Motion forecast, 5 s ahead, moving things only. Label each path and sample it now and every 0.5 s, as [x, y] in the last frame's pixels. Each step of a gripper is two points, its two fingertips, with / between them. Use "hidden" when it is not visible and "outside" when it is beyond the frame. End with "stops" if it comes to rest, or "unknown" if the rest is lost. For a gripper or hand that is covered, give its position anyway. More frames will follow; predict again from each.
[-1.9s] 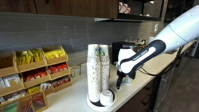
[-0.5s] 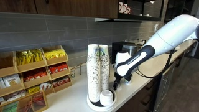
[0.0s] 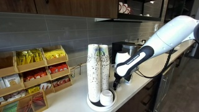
white plastic cup lid: [118, 87] [118, 87] [118, 87] [118, 87] [118, 87] [117, 86] [117, 83] [117, 81] [118, 79] [118, 78] [118, 77]
gripper: [118, 84]/[115, 90] [118, 83]/[115, 89] [118, 83]/[115, 89] [118, 83]/[115, 88] [118, 83]/[115, 88] [118, 82]/[115, 87] [118, 79]/[115, 84] [118, 77]/[115, 81] [118, 75]/[116, 79] [119, 75]/[116, 79] [119, 73]/[116, 77]

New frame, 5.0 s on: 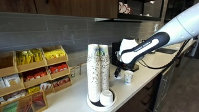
white plastic cup lid: [118, 77] [119, 74] [120, 72] [121, 72] [123, 71] [126, 71] [128, 71] [129, 71] stops
gripper: [119, 73]/[116, 77] [120, 70]/[117, 74] [122, 69]/[119, 73] [124, 69]/[121, 72] [126, 68]/[122, 72] [128, 68]/[124, 72] [130, 69]/[126, 72] [131, 69]/[127, 72] stops

